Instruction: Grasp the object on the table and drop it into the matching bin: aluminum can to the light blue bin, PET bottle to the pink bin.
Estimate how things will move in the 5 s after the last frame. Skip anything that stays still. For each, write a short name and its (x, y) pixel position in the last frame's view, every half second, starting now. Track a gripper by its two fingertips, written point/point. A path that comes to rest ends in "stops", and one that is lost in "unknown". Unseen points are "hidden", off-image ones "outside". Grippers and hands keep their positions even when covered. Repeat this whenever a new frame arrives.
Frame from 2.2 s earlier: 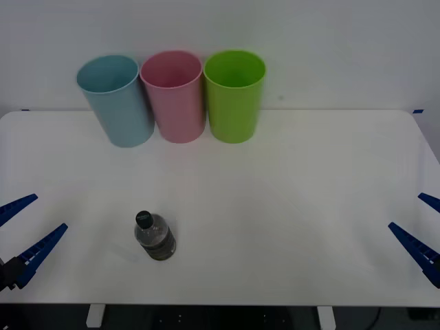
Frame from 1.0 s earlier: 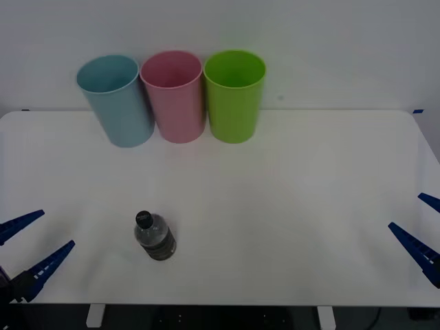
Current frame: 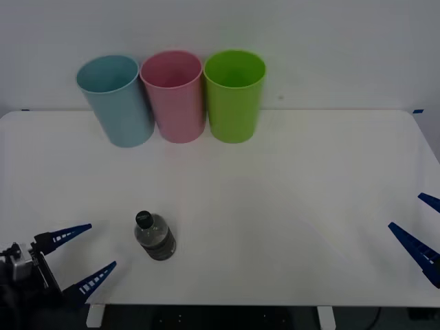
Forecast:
PET bottle with black cap: (155, 237) (155, 237) (155, 237) (155, 237) (155, 237) (156, 238) (153, 236) (139, 221) (124, 193) (114, 163) (108, 119)
robot's left gripper: (112, 260)/(88, 227) (130, 262)/(109, 226) (147, 257)/(127, 221) (166, 254)/(146, 219) (175, 251)/(154, 216) (173, 245)/(158, 220) (167, 234)/(163, 228) (152, 219)/(147, 213) (129, 192)/(124, 188) (125, 160)/(120, 156) (122, 117)/(118, 114)

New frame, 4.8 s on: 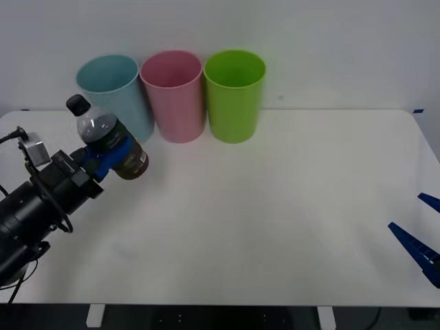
PET bottle with black cap: (110, 139) (105, 91) (109, 52) (123, 30) (138, 25) (152, 20) (164, 16) hidden hidden hidden hidden
robot's left gripper: (125, 136)/(120, 133) (120, 87)/(115, 86) (122, 47)/(116, 47) (134, 28)/(128, 28) (152, 19)/(145, 19) (168, 16)/(161, 16) (173, 16)/(163, 16) (187, 17)/(149, 16) (178, 30)/(140, 30) (153, 54)/(117, 51) (126, 87)/(93, 79)

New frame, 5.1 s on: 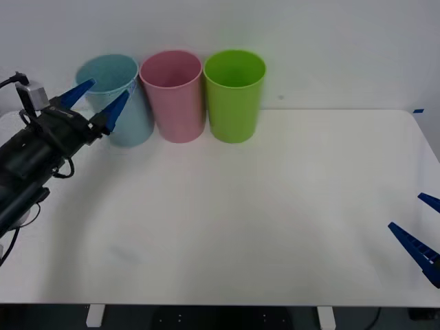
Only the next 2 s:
robot's left gripper: (123, 93)/(90, 83) (99, 135)/(68, 117) (76, 177)/(46, 151) (58, 206)/(28, 178) (49, 226)/(20, 197)

